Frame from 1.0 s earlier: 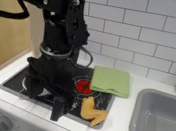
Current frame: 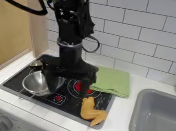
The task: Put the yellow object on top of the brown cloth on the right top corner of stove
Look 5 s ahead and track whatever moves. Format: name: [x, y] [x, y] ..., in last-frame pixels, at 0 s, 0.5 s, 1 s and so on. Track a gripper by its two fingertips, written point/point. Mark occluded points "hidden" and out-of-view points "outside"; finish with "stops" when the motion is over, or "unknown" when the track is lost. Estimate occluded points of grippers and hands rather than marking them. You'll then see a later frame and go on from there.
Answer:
yellow toy chicken wing: [92, 112] [92, 112] [92, 112] [92, 112] [92, 112] [89, 116] [89, 109] [97, 86] [104, 75] [106, 77] [107, 78]
black robot gripper: [52, 92]/[82, 98] [67, 91]/[96, 96] [75, 95]/[104, 101] [78, 101]/[104, 107] [78, 107]/[101, 112] [79, 109]/[98, 117] [79, 102]/[98, 109] [86, 82]/[104, 84] [93, 74]/[109, 73] [94, 74]/[111, 73] [95, 73]/[113, 73]

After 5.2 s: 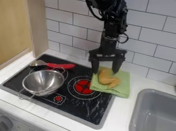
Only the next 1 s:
black robot gripper: [95, 73]/[114, 73] [82, 64]/[103, 67] [70, 55]/[92, 60]

